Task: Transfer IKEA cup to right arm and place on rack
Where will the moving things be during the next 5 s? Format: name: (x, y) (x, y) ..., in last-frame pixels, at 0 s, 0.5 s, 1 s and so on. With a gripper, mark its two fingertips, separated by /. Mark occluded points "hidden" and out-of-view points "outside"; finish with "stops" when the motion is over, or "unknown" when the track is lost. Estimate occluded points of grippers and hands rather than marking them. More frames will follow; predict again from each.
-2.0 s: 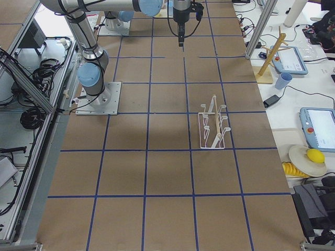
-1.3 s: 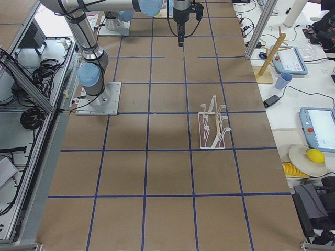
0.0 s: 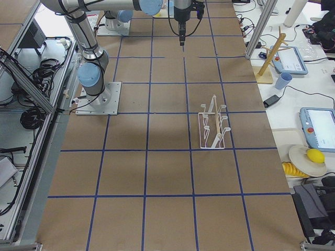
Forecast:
robot's right gripper: (182, 34)/(182, 45) (183, 27)/(185, 40) (189, 22)/(189, 39) (192, 6)/(192, 25) outside/(194, 14) outside/(189, 10) outside/(185, 3) outside stops

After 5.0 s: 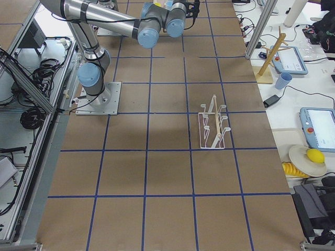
robot's left gripper: outside outside outside outside outside outside outside outside outside outside outside/(175, 0)
robot's right gripper: outside outside outside outside outside outside outside outside/(190, 2) (191, 10)/(190, 22) (189, 39)/(189, 50) (188, 63)/(189, 71)

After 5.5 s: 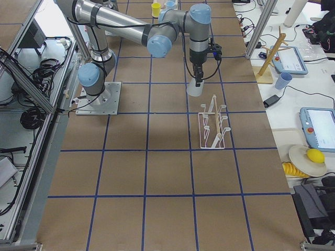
pale grey IKEA cup: (195, 87) (199, 93) (202, 98) (204, 101) (204, 103) (202, 106) (201, 108) stops
robot's right gripper: (196, 79)/(198, 86) (200, 87)/(203, 95) (203, 90)/(206, 99) (205, 93)/(208, 101) (205, 95)/(208, 103) (205, 94)/(209, 104) (203, 83)/(207, 95) (190, 67)/(193, 80) (185, 60)/(188, 72) (184, 43)/(186, 54) (179, 33)/(182, 43)

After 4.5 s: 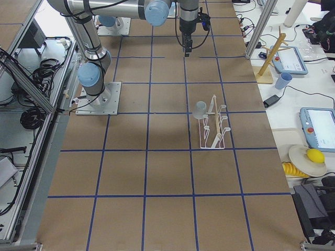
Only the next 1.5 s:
robot's right gripper: (184, 44)/(186, 55) (179, 33)/(182, 43) (180, 29)/(183, 39) (181, 28)/(184, 38)

